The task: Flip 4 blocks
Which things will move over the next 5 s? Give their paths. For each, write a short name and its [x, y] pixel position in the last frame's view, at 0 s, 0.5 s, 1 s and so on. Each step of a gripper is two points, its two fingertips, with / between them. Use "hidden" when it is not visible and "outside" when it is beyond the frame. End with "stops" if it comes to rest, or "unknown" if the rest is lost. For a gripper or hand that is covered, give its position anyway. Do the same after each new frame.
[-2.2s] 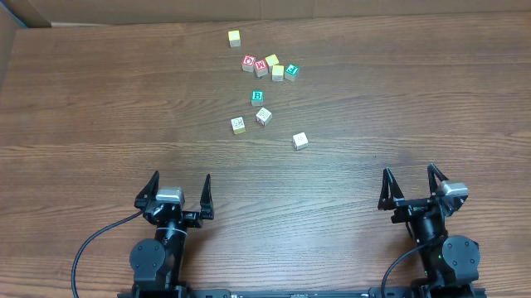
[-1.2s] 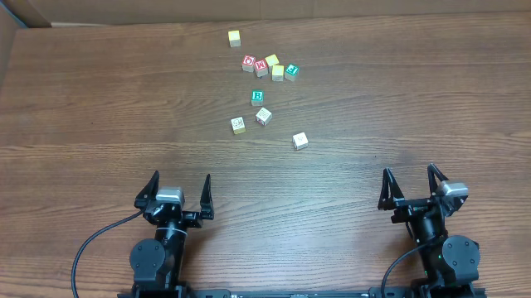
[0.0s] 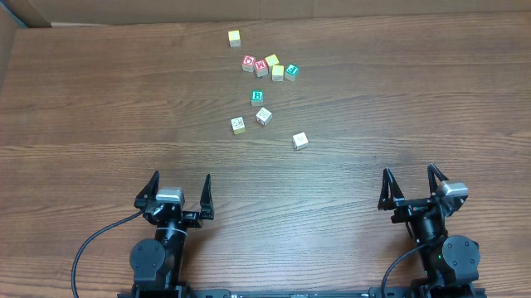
robot's left gripper: [161, 173]/[205, 176] [161, 173]/[205, 176] [161, 173]/[205, 176] [161, 173]/[205, 176] [161, 173]/[205, 176] [161, 173]/[205, 176] [161, 173]/[205, 176] [161, 173]/[205, 176] [161, 173]/[205, 176] [163, 174]/[207, 178] [160, 182]/[207, 189]

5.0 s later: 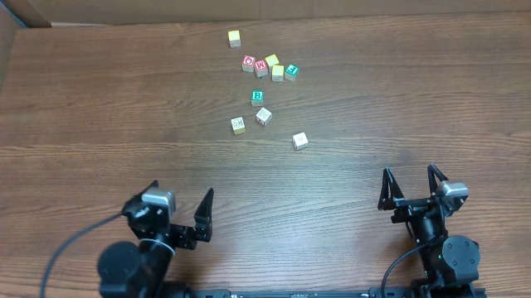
robot's left gripper: [160, 182]/[207, 189] [154, 134]/[204, 138] [199, 126]/[200, 126] [202, 127]/[208, 125] [217, 112]/[222, 111] [221, 117]/[248, 115] [233, 120]/[233, 120] [210, 118]/[210, 118] [202, 118]/[202, 118] [194, 120]/[205, 117] [189, 121]/[209, 116]
robot's right gripper: [386, 170]/[428, 166] [386, 170]/[428, 166] [386, 170]/[428, 166] [386, 170]/[428, 166] [386, 170]/[428, 166] [386, 170]/[428, 166] [380, 172]/[419, 164] [413, 154]/[460, 151] [393, 79]/[443, 90] [345, 81]/[352, 84] [296, 112]/[319, 112]

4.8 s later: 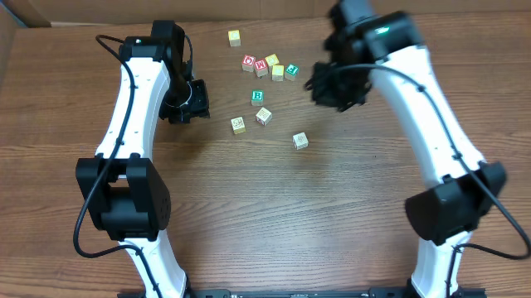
white wooden picture block: [300, 141] [300, 141] [302, 143] [302, 150] [295, 166] [288, 182] [285, 190] [285, 191] [280, 190] stops
robot's left gripper: [192, 120]/[206, 117] [180, 123]/[218, 113] stops
robot's right gripper: [317, 104]/[319, 105] [294, 122]/[317, 121] [298, 145]/[313, 144] [301, 149]/[309, 148] [289, 166]/[297, 166] [279, 180]/[290, 180] [271, 182]/[300, 180] [275, 194]/[294, 193] [272, 187]/[288, 188] [278, 185]/[288, 186] [277, 179]/[289, 180]

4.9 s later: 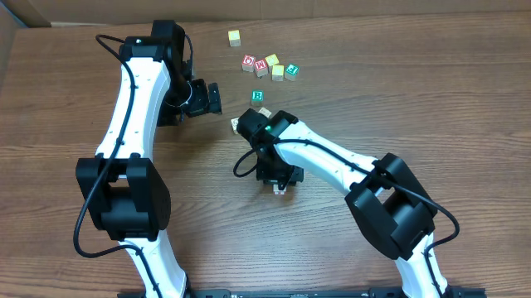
robot's right gripper: [277, 181]/[286, 181] [273, 158]/[301, 159] [258, 95]/[286, 104] [255, 108]/[280, 111] [254, 111]/[273, 119] [257, 108]/[275, 116] [264, 114]/[275, 118] [266, 120]/[282, 123] [272, 124]/[281, 125] [284, 122]/[295, 123] [303, 160]/[314, 161]

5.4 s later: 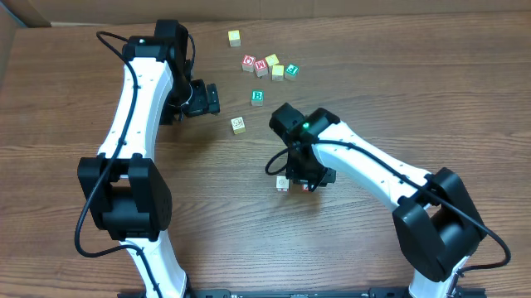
cream wooden block with red side: [308, 183] [308, 186] [309, 187] [310, 188] [309, 188] [307, 187] [307, 186] [306, 186] [303, 185] [298, 184] [293, 182]
robot's right gripper: [305, 180]/[315, 181] [299, 180]/[313, 180] [299, 181]/[318, 182] [317, 184]/[319, 184] [316, 185]/[318, 186] [313, 182]/[315, 182] [317, 180]/[317, 180] [319, 188]/[320, 188] [315, 183]/[315, 183] [305, 180]/[306, 181] [299, 176]/[303, 177]

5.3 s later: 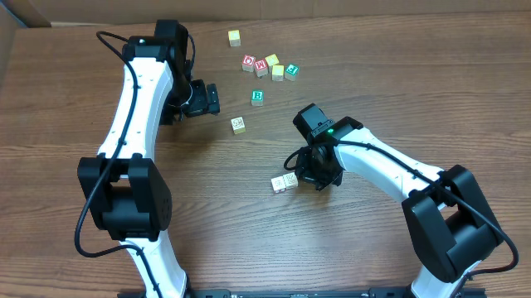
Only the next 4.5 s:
robot's right gripper: [307, 179]/[311, 180] [299, 201]/[300, 202] [307, 178]/[307, 178] [300, 180]/[300, 180] [299, 186]/[299, 186] [302, 158]/[302, 158] [298, 164]/[298, 164] [293, 166]/[293, 166] [289, 169]/[289, 169] [290, 175]/[290, 175]

